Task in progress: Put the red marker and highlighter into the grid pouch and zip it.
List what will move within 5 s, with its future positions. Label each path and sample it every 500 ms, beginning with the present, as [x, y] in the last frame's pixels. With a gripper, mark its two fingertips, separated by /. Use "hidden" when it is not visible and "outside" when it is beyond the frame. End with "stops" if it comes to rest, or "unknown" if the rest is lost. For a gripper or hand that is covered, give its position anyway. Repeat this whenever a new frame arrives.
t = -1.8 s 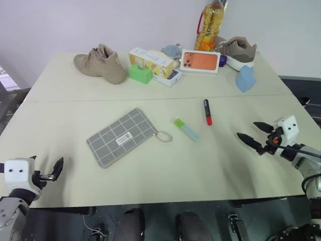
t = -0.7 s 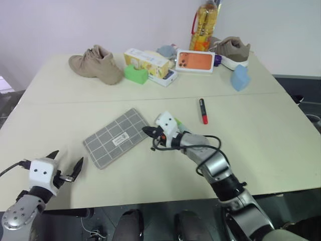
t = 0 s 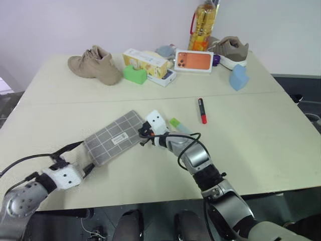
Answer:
gray grid zipper pouch: [118, 138] [117, 135] [122, 129] [132, 122] [132, 123] [140, 122] [139, 119] [137, 117] [133, 118] [137, 119] [142, 119]
blue highlighter with green cap: [182, 130] [182, 130] [181, 130] [180, 130] [181, 130] hidden hidden hidden [182, 128] [175, 120] [172, 119]
left gripper: [84, 141]/[96, 163] [99, 143]/[102, 155] [112, 139]/[111, 144] [119, 132]/[121, 135] [121, 133]/[123, 137] [129, 129]/[130, 133] [129, 126]/[131, 130] [128, 125]/[130, 129] [125, 127]/[127, 131] [129, 128]/[131, 131] [132, 128]/[134, 132]
right gripper: [138, 131]/[139, 129] [143, 128]/[144, 126] [151, 124]/[157, 117] [160, 118]/[168, 109] [157, 115]/[159, 113] [138, 131]/[139, 128] [140, 134]/[147, 119] [154, 135]/[163, 117] [180, 133]/[186, 127] [176, 126]/[181, 118] [173, 126]/[178, 117]

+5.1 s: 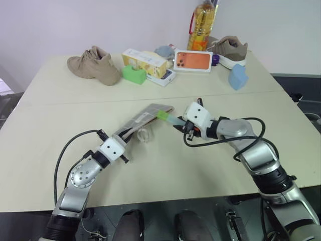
gray grid zipper pouch: [143, 119] [147, 123] [152, 128] [154, 130] [140, 117] [139, 115] [145, 118] [153, 122] [159, 127] [164, 119] [169, 114]
blue highlighter with green cap: [172, 119] [176, 123] [174, 130] [167, 131] [150, 114] [149, 112] hidden hidden hidden [178, 114] [182, 108]
black marker with red cap: [201, 110] [202, 111] [202, 111] [202, 111] [201, 110] [198, 106] [186, 110] [179, 121] [170, 130] [171, 118] [175, 112]
left gripper: [133, 128]/[134, 132] [137, 130]/[138, 135] [143, 136]/[143, 140] [147, 139]/[147, 143] [132, 127]/[133, 130] [131, 123]/[133, 127] [135, 125]/[137, 129] [144, 130]/[145, 134] [151, 135]/[151, 139] [148, 124]/[152, 127] [151, 119]/[155, 122]
right gripper: [173, 126]/[178, 117] [175, 129]/[180, 120] [176, 135]/[178, 125] [171, 145]/[175, 118] [192, 117]/[205, 108] [198, 113]/[203, 108] [189, 115]/[192, 111] [177, 125]/[178, 120] [166, 132]/[170, 124] [171, 124]/[176, 105] [165, 128]/[168, 119]

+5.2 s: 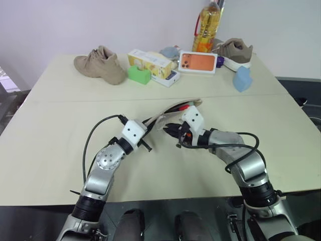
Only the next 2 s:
gray grid zipper pouch: [171, 111] [166, 112] [163, 114] [167, 115] [159, 122]
blue highlighter with green cap: [184, 105] [178, 105] [176, 108] hidden hidden
black marker with red cap: [177, 109] [172, 109] [170, 112] [171, 113] hidden
left gripper: [152, 117]/[156, 120] [147, 116]/[151, 119] [146, 119]/[150, 122] [148, 119]/[152, 122] [142, 130]/[146, 133]
right gripper: [163, 129]/[165, 125] [174, 122]/[176, 119] [161, 128]/[170, 118] [160, 126]/[162, 124] [207, 113]/[210, 111]

